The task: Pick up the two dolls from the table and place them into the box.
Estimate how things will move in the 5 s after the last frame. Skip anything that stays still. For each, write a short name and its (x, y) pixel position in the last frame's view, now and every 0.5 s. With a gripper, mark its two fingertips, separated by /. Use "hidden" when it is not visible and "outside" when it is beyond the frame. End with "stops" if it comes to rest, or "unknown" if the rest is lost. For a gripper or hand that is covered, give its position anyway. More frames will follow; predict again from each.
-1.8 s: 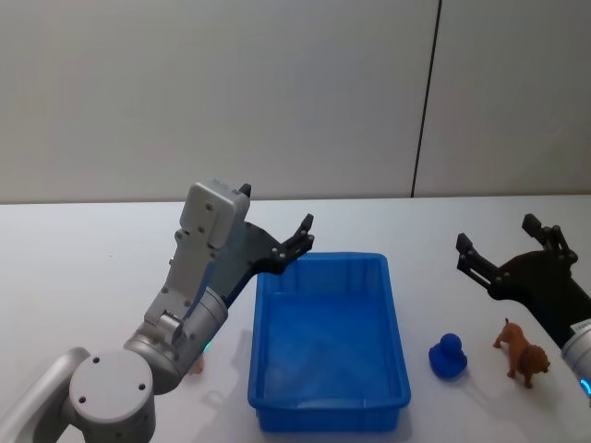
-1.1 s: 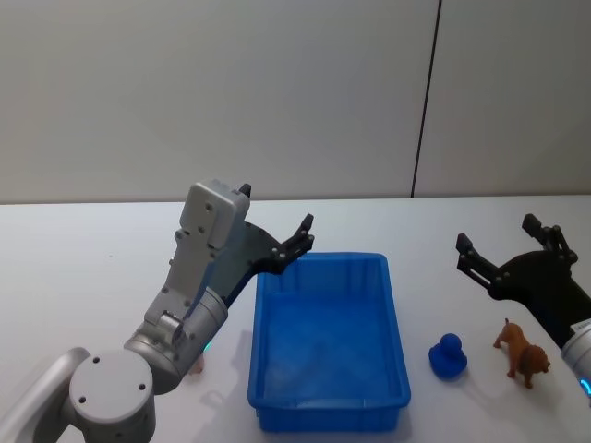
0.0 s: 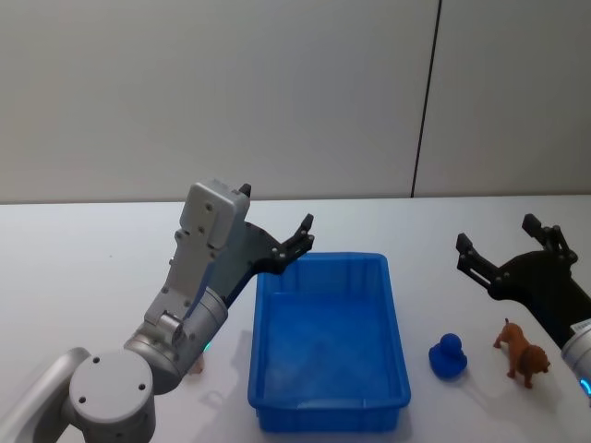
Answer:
brown toy lion: (523, 353) (523, 353) (523, 353) (523, 353) (523, 353) (523, 353) (521, 350) (519, 347) (516, 343) (515, 337) (517, 323)
robot's right gripper: (462, 243)/(524, 223) (492, 253)/(555, 235) (562, 305)/outside (577, 374)/outside (571, 422)/outside (548, 418)/outside (514, 403)/(561, 367) (504, 376)/(554, 345) (495, 353)/(537, 328) (502, 340)/(522, 328) (503, 333)/(522, 322)

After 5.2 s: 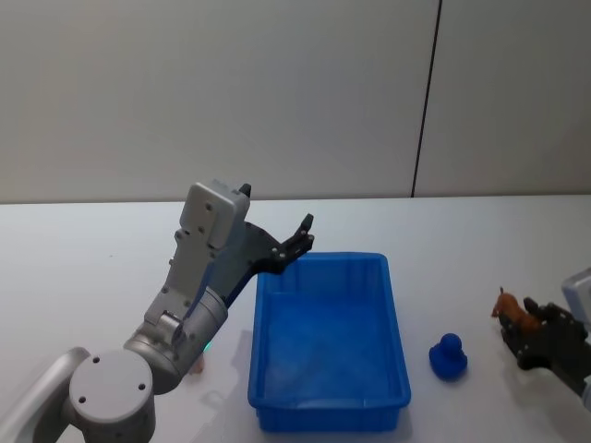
brown toy lion: (518, 317) (503, 268) (458, 247) (392, 273) (349, 344) (339, 381) stops
robot's right gripper: (504, 318)/(524, 307) (493, 271)/(515, 259) (451, 249)/(471, 235) (384, 269)/(402, 253) (325, 305)/(352, 277) (323, 304)/(363, 262) (401, 277)/(445, 238) (454, 303)/(499, 269) (479, 333)/(525, 301) (464, 351)/(508, 319) (443, 366)/(486, 334)

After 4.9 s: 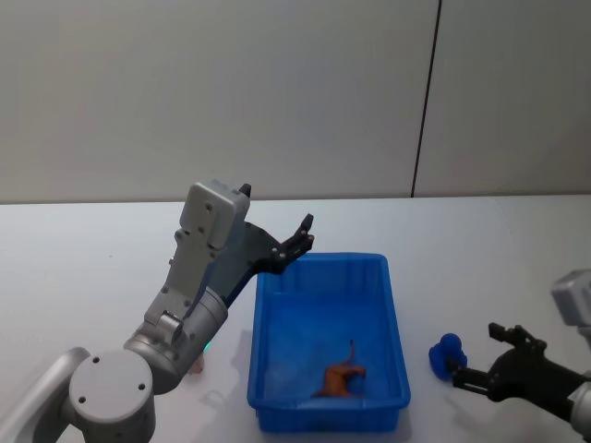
blue toy duck: (448, 357) (448, 357) (448, 356) (450, 351) (448, 340) (439, 294) (430, 247) (391, 264) (356, 313) (348, 313) (339, 314)
robot's right gripper: (448, 365)/(490, 333) (429, 365)/(470, 335) (422, 361)/(463, 334) (428, 353)/(452, 338) (430, 346)/(448, 334) (431, 301)/(445, 291) (415, 244)/(426, 235) (375, 265)/(384, 257) (339, 318)/(351, 304) (324, 336)/(349, 303) (342, 278)/(376, 242)

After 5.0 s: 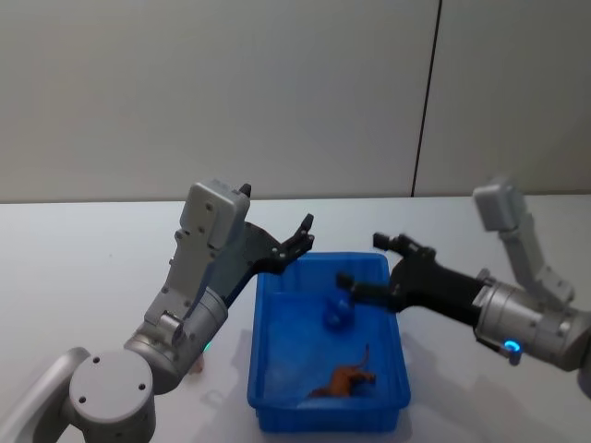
pink toy pig: (191, 338) (191, 338) (191, 338) (191, 338) (191, 338) (191, 338) (191, 338) (190, 336) (186, 331) (179, 309) (188, 263)
robot's left gripper: (248, 186)/(307, 216) (248, 186)/(307, 216) (240, 191)/(298, 221) (195, 229)/(254, 253) (156, 283)/(215, 300) (157, 309)/(210, 321) (165, 325)/(215, 335) (166, 334)/(208, 342) (175, 339)/(196, 342) (171, 317)/(191, 321) (176, 270)/(196, 276)
robot's right gripper: (342, 278)/(376, 242) (393, 247)/(433, 222) (454, 256)/(500, 244) (489, 271)/(538, 265) (500, 277)/(550, 273) (503, 279)/(553, 275) stops

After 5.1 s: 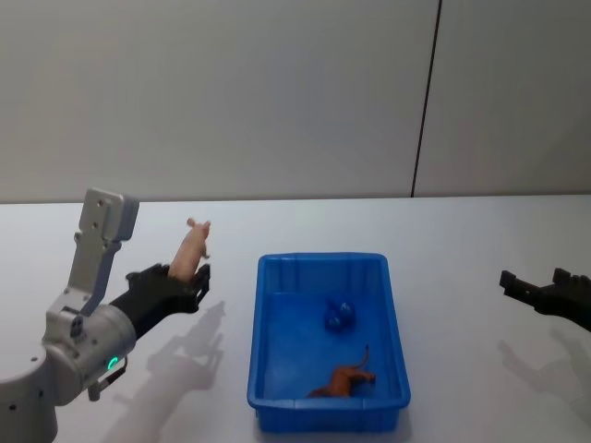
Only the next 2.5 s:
pink toy pig: (189, 254) (237, 234) (295, 247) (330, 318) (344, 346) (344, 346)
robot's left gripper: (182, 261)/(203, 267) (231, 241)/(250, 249) (290, 256)/(307, 265) (317, 267)/(345, 284) (308, 250)/(348, 274) (278, 211)/(324, 238)

